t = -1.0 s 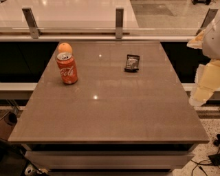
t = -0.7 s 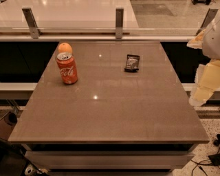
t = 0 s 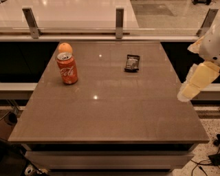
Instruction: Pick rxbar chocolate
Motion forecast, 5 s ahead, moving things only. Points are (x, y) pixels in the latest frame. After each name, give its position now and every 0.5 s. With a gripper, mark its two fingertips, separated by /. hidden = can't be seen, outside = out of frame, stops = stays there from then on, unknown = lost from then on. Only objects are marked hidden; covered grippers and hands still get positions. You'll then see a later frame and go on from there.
robot gripper: (182, 99)/(182, 89) (158, 94)/(161, 85) (135, 89)/(141, 80) (129, 78)/(135, 71) (130, 67)/(135, 61) (127, 67)/(133, 61) (118, 67)/(126, 60) (109, 66)/(124, 60) (106, 67)/(131, 60) (109, 66)/(138, 61) (117, 65)/(140, 63)

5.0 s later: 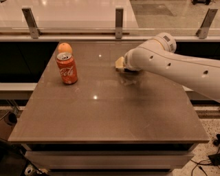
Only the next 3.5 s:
black rxbar chocolate bar: (132, 63) (131, 63) (132, 63) (132, 63) (133, 56) (136, 47) (141, 38) (147, 30)
robot gripper: (117, 65)/(140, 63) (121, 65)/(138, 63) (125, 63)/(137, 63) (125, 63)/(137, 62) (126, 57)/(139, 56) (130, 48)/(142, 46) (136, 38)/(147, 37) (141, 29)/(153, 28)

